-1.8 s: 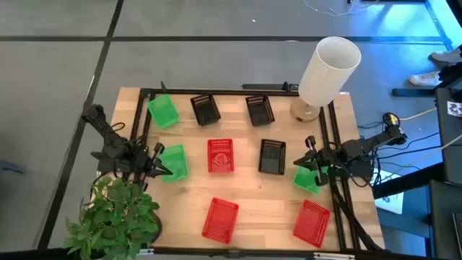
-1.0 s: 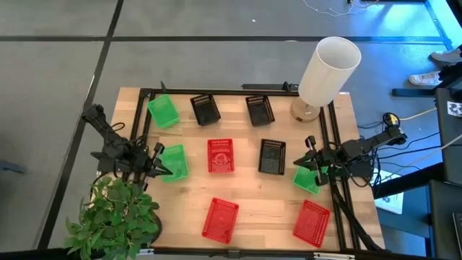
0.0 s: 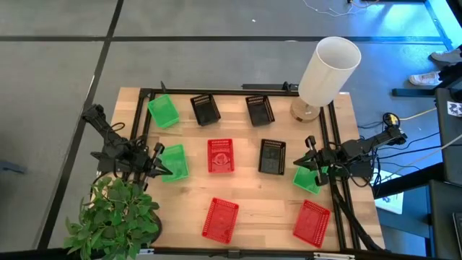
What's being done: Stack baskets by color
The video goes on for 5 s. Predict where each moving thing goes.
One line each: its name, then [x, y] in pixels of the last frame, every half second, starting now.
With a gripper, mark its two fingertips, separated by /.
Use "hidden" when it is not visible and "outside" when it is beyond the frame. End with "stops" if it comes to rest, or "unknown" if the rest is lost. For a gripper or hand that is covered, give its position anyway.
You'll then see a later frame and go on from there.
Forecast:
robot's left gripper: [172, 174]/[172, 174] [166, 175]/[166, 175] [169, 150]/[169, 150] [170, 132]/[170, 132] [172, 134]/[172, 134] [174, 141]/[176, 145] [176, 146]/[177, 152] [174, 149]/[174, 155] [174, 147]/[174, 152] stops

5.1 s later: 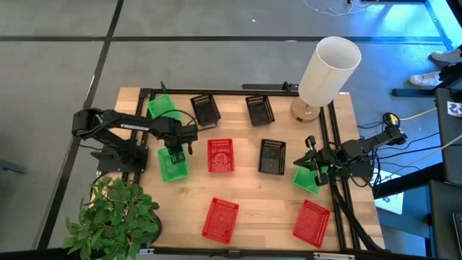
green plastic basket: [173, 162] [179, 156] [182, 129] [172, 122] [163, 114] [160, 113] [165, 119] [167, 121] [170, 124] stops
green plastic basket: [164, 111] [164, 111] [164, 111] [164, 111] [164, 111] [163, 114] [166, 120] [168, 121] [170, 125] stops
robot's left gripper: [175, 146]/[177, 150] [181, 141]/[181, 141] [180, 106]/[180, 106] [161, 98]/[161, 98] [153, 95]/[153, 95] [154, 98]/[154, 98] [160, 104]/[160, 104] [161, 106]/[162, 107] [160, 104]/[163, 106] [170, 106]/[173, 109] [179, 128]/[181, 131]

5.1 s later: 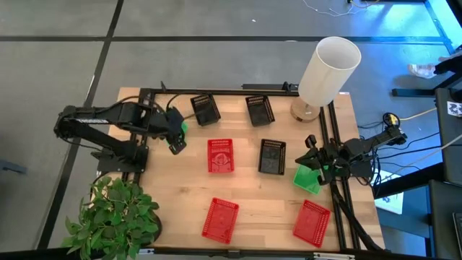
green plastic basket: [311, 173] [311, 173] [311, 173] [311, 173] [311, 173] [311, 173] [311, 173] [311, 173] [309, 171] [298, 161] [280, 148]
robot's left gripper: [180, 131]/[182, 134] [180, 134]/[182, 137] [177, 133]/[179, 137] [175, 133]/[177, 137] [175, 133]/[177, 137] [175, 133]/[177, 137] [175, 133]/[177, 137] [175, 133]/[177, 137] [175, 135]/[177, 139] [177, 137]/[178, 142] [195, 140]/[194, 145]
robot's right gripper: [296, 161]/[295, 161] [302, 149]/[302, 149] [308, 155]/[308, 154] [311, 166]/[312, 162] [300, 189]/[300, 184] [297, 190]/[299, 186] [298, 190]/[300, 186] [298, 189]/[300, 185] [297, 185]/[297, 185] [289, 177]/[289, 177] [279, 169]/[279, 169]

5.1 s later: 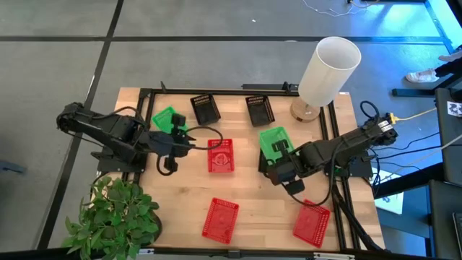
green plastic basket: [277, 146] [266, 141] [263, 141] [263, 141] [264, 142] [265, 145] stops
robot's left gripper: [197, 140]/[196, 145] [214, 134]/[213, 139] [215, 136]/[214, 141] [215, 134]/[215, 139] [223, 134]/[221, 141] [242, 140]/[239, 146] [251, 146]/[248, 152] [253, 144]/[250, 150] [254, 146]/[251, 152] [252, 149]/[251, 151] [248, 153]/[248, 153]
robot's right gripper: [278, 167]/[278, 167] [268, 163]/[268, 163] [266, 163]/[266, 163] [265, 163]/[265, 163] [263, 166]/[263, 166] [273, 166]/[273, 166] [275, 168]/[275, 168] [274, 169]/[274, 169] [272, 169]/[272, 169] [272, 169]/[272, 169] [269, 169]/[268, 168]

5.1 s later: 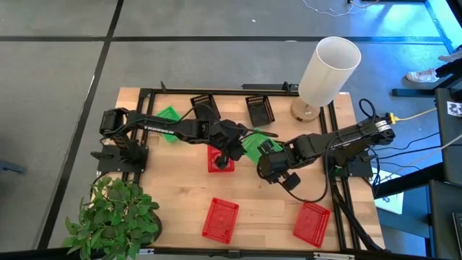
green plastic basket: [170, 124] [170, 124] [170, 124] [170, 124] [170, 124] [170, 124] [171, 125] [175, 128] [179, 131] [182, 134] [183, 135]
green plastic basket: [170, 125] [170, 125] [170, 125] [170, 125] [170, 125] [170, 125] [171, 126] [175, 129] [179, 132] [182, 135] [183, 136]
green plastic basket: [262, 147] [261, 147] [255, 141] [236, 135] [208, 127] [183, 121] [172, 123] [175, 127] [179, 131] [182, 134] [183, 134]
robot's left gripper: [246, 153]/[246, 153] [247, 153]/[247, 153] [240, 149]/[240, 149] [226, 141]/[226, 141] [192, 131]/[192, 131] [165, 124]/[165, 124] [156, 124]/[156, 124] [162, 132]/[162, 132] [170, 134]/[170, 135] [175, 131]/[174, 134] [181, 146]/[181, 149]
robot's right gripper: [268, 169]/[267, 168] [268, 170]/[267, 168] [265, 170]/[261, 164] [262, 168]/[259, 161] [263, 166]/[260, 159] [262, 162]/[259, 154] [262, 162]/[259, 154] [262, 162]/[259, 154] [262, 162]/[259, 154] [262, 162]/[259, 154] [268, 163]/[267, 155]

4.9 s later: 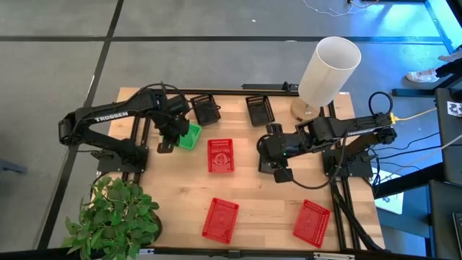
black plastic basket: [272, 157] [272, 157] [272, 157] [272, 157] [272, 154] [268, 140] [264, 123] [260, 105] [258, 110] stops
robot's left gripper: [180, 144]/[179, 146] [193, 145]/[192, 148] [196, 142]/[196, 145] [196, 141]/[196, 144] stops
robot's right gripper: [264, 162]/[262, 154] [279, 166]/[278, 158] [277, 177]/[276, 171] [275, 180]/[275, 173] [273, 175]/[273, 170] [269, 164]/[269, 164] [262, 137]/[262, 137] [264, 118]/[264, 118] [264, 122]/[264, 122] [263, 119]/[262, 114] [249, 114]/[249, 108]

